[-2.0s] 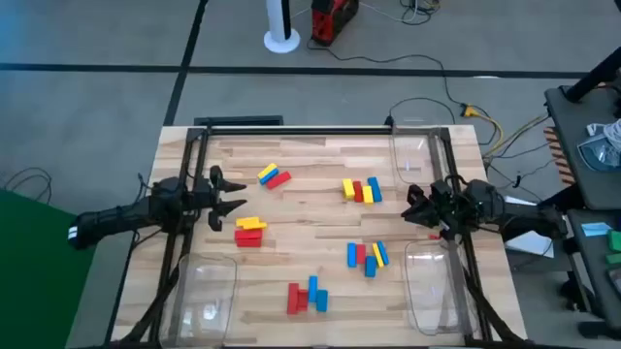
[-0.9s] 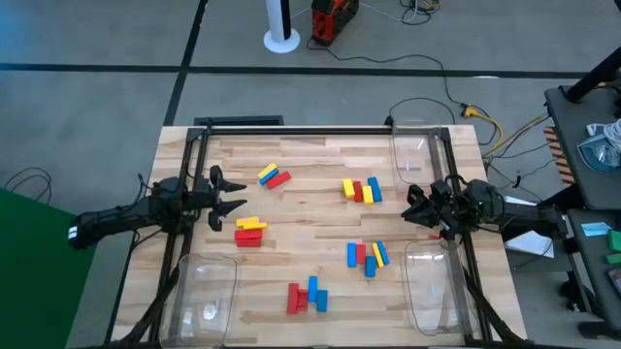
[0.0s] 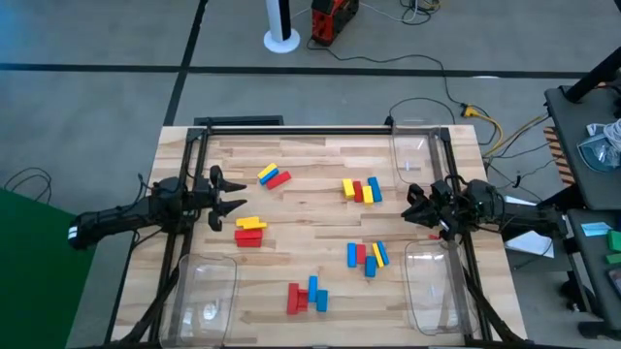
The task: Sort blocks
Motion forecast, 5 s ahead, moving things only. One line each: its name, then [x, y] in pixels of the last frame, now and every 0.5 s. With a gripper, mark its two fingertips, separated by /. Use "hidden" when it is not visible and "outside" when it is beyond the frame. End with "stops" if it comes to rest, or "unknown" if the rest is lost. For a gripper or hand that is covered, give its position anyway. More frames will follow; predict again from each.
left gripper: [246, 186]/[246, 201] [236, 174]/[232, 186] [226, 149]/[223, 158] [232, 145]/[235, 155] [243, 152]/[252, 163] [247, 153]/[256, 164] [252, 156]/[262, 166] [261, 161]/[271, 169] [272, 167]/[285, 174] [293, 157]/[301, 168] [289, 136]/[291, 152]
right gripper: [401, 215]/[405, 219] [404, 207]/[408, 211] [394, 171]/[396, 176] [378, 158]/[382, 162] [363, 160]/[368, 163] [353, 162]/[360, 163] [346, 164]/[356, 163] stops

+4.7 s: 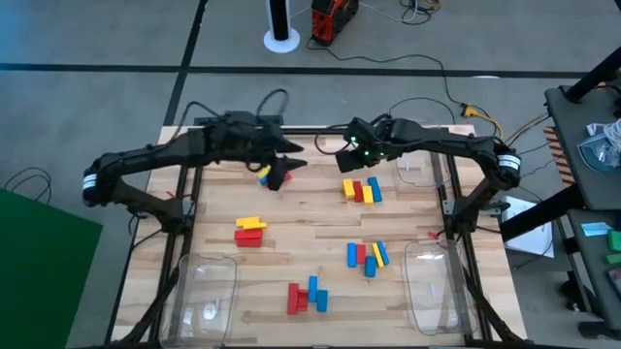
yellow block: [348, 188] [348, 188] [348, 188] [348, 188] [347, 189] [346, 189] [342, 177] [366, 163] [398, 149] [409, 155] [414, 166]
left gripper: [305, 148]/[308, 163] [278, 127]/[280, 144] [251, 107]/[253, 126] [239, 106]/[243, 123] [245, 109]/[249, 127] stops
right gripper: [347, 162]/[361, 160] [344, 170]/[358, 167] [342, 177]/[355, 174] [341, 186]/[354, 183] [341, 188]/[353, 184] [341, 188]/[350, 184] [336, 175]/[346, 171] [360, 161]/[371, 158] [392, 146]/[404, 144] [403, 152]/[414, 151] [408, 163]/[419, 162]

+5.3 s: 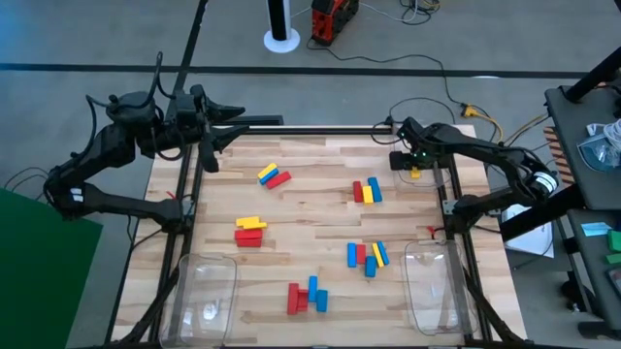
left gripper: [245, 110]/[249, 127] [247, 110]/[252, 127] [248, 110]/[252, 127] [252, 114]/[255, 130] [255, 117]/[258, 132] [260, 131]/[265, 144] [265, 148]/[272, 158] [269, 163]/[279, 173] [270, 174]/[280, 185] stops
right gripper: [408, 167]/[420, 166] [409, 170]/[421, 169] [407, 171]/[424, 169] [400, 158]/[415, 157] [393, 146]/[406, 146] [391, 149]/[401, 150] [390, 155]/[398, 159] [388, 160]/[395, 166] [382, 161]/[389, 167] stops

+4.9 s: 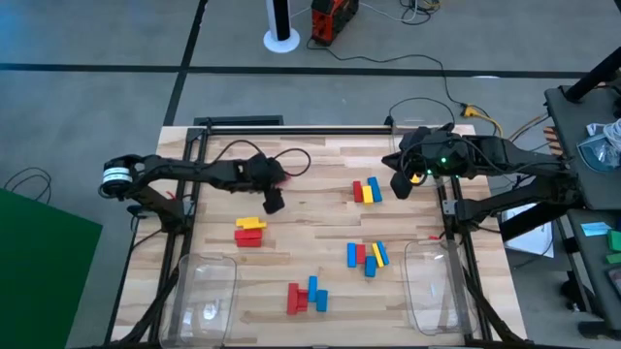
long red block: [278, 180] [278, 180] [278, 180] [278, 180] [278, 180] [280, 181] [285, 182] [289, 182] stops
left gripper: [269, 174]/[277, 187] [268, 174]/[277, 187] [267, 174]/[276, 188] [266, 177]/[273, 190] [266, 178]/[273, 189] [269, 179]/[274, 189] [274, 180]/[279, 190] [278, 179]/[283, 191] stops

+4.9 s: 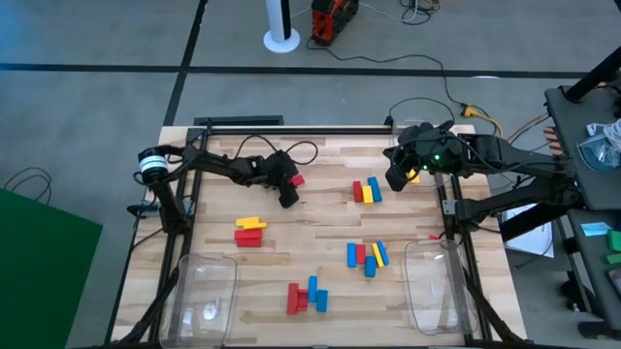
long red block: [291, 183] [289, 178] [262, 221] [230, 257] [204, 274] [204, 277] [210, 276] stops
left gripper: [282, 180]/[287, 191] [281, 175]/[285, 186] [253, 217]/[255, 227] [220, 251]/[220, 263] [195, 269]/[194, 280] [194, 270]/[193, 284] [194, 265]/[193, 284] [223, 236]/[224, 250] [244, 221]/[245, 234] [256, 213]/[258, 225] [258, 213]/[260, 224]
right gripper: [382, 151]/[389, 160] [382, 151]/[389, 160] [379, 156]/[386, 164] [373, 162]/[381, 169] [367, 167]/[377, 174] [368, 170]/[377, 175] [367, 169]/[377, 175] [357, 169]/[370, 173] [353, 188]/[367, 190] [350, 209]/[366, 210] [351, 221]/[366, 222]

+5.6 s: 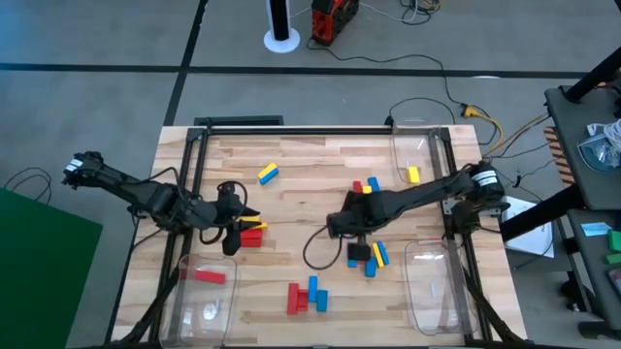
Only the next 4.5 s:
left gripper: [260, 213]/[262, 224] [260, 212]/[262, 223] [260, 212]/[262, 222] [261, 210]/[262, 220] [263, 212]/[265, 222] [265, 214]/[267, 224] [268, 215]/[270, 226] [271, 213]/[273, 224] [273, 205]/[275, 215] [274, 197]/[277, 206]
right gripper: [351, 236]/[367, 236] [354, 251]/[369, 251] [361, 264]/[376, 264] [363, 266]/[377, 266] [364, 266]/[377, 266] [364, 265]/[377, 265] [370, 263]/[382, 263] [395, 261]/[405, 259] [413, 270]/[417, 263] [426, 278]/[426, 267]

